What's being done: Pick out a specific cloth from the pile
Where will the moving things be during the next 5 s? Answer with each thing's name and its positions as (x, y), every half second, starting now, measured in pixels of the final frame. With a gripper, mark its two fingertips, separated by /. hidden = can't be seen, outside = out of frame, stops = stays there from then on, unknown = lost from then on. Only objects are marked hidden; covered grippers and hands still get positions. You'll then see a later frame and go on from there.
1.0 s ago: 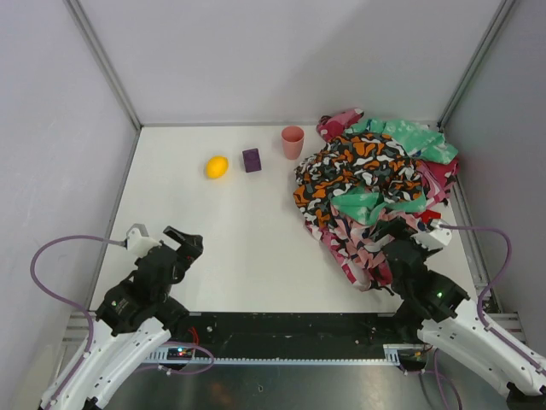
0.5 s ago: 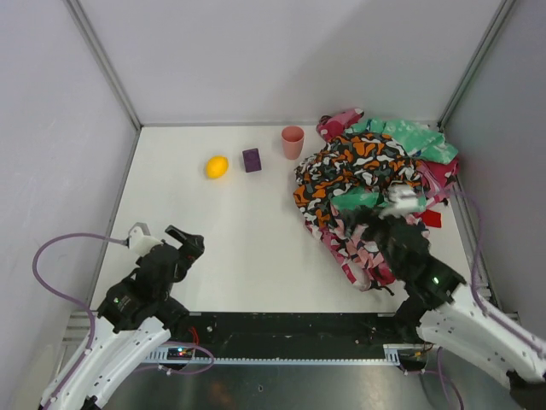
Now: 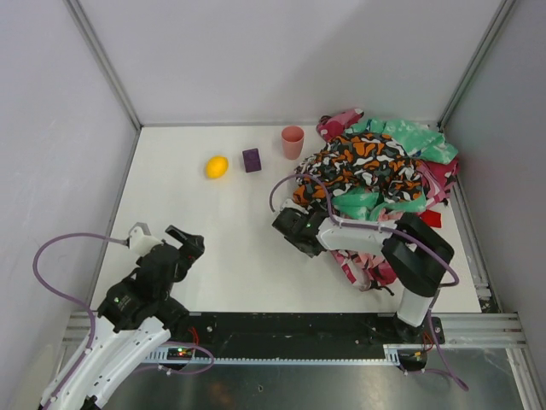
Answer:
red cloth: (369, 193) (369, 193) (366, 192) (348, 189) (348, 189) (348, 189) (348, 189) (344, 191) (323, 186) (223, 214) (246, 242)
orange and black camouflage cloth: (357, 172) (363, 166) (371, 128) (399, 120) (397, 125) stops
pink camouflage cloth: (375, 234) (380, 231) (383, 190) (406, 192) (402, 198) (402, 198) (402, 198) (401, 201) (401, 202) (399, 202) (408, 202)
green and white cloth: (396, 167) (399, 162) (414, 153) (442, 147) (435, 145) (435, 145) (435, 145) (435, 147) (435, 147) (431, 145) (442, 152)
left gripper: (168, 228)/(163, 242) (171, 227)/(165, 241) (172, 226)/(166, 240) (193, 213)/(184, 225) (269, 177)/(258, 190) (345, 171)/(351, 201) (350, 180)/(354, 199) (344, 196)/(349, 200) (325, 162)/(323, 165) (240, 169)/(238, 174) (244, 207)/(241, 214)
right gripper: (314, 252)/(322, 243) (322, 238)/(330, 228) (363, 163)/(369, 158) (422, 162)/(424, 154) (413, 174)/(415, 165) (412, 175)/(414, 167) (410, 177)/(412, 168) (404, 178)/(407, 168) (405, 181)/(407, 171) (412, 168)/(422, 147) (352, 182)/(372, 165)

